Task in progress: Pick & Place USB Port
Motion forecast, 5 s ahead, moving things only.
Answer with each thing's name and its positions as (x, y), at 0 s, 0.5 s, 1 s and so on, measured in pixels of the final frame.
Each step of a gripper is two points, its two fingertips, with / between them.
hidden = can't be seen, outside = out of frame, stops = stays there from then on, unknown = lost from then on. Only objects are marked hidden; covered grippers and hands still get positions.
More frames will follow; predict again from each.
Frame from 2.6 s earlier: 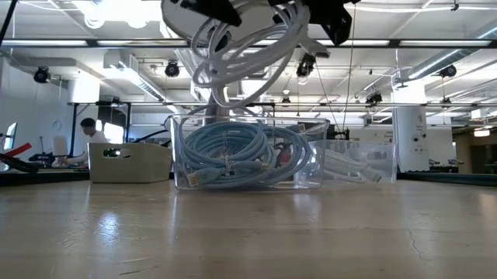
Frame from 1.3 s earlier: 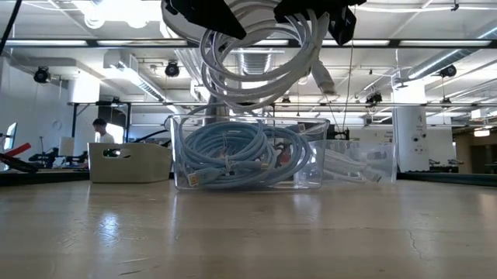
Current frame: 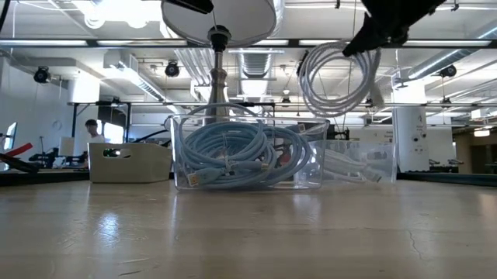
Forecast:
coiled white cable: (340, 78) (327, 105) (333, 117) (344, 127) (351, 145) (349, 144) (349, 144) (349, 145) (349, 145) (348, 149) (347, 153)
robot's right gripper: (345, 53)/(346, 53) (338, 91)/(338, 91) (343, 109)/(343, 109) (354, 114)/(353, 115) (357, 126)/(357, 126) (356, 124)/(356, 124) (356, 123)/(356, 124) (357, 125)/(357, 125) (354, 117)/(356, 120) (338, 29)/(338, 37) outside

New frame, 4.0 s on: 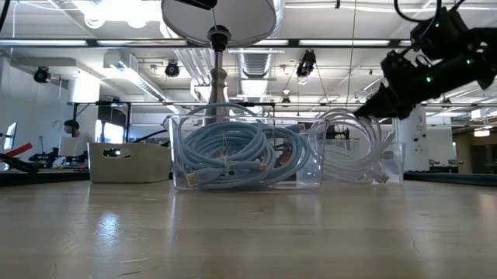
robot's left gripper: (208, 6)/(212, 3) (208, 6)/(212, 3) (207, 6)/(211, 4) outside outside outside outside (104, 16)/(93, 7) (107, 21)/(97, 12) stops
robot's right gripper: (354, 117)/(356, 120) (338, 29)/(338, 37) outside outside outside/(355, 3) outside/(367, 3) (387, 21)/(381, 28) (398, 43)/(394, 48) (387, 55)/(383, 61) (381, 82)/(379, 87) (381, 82)/(379, 87)

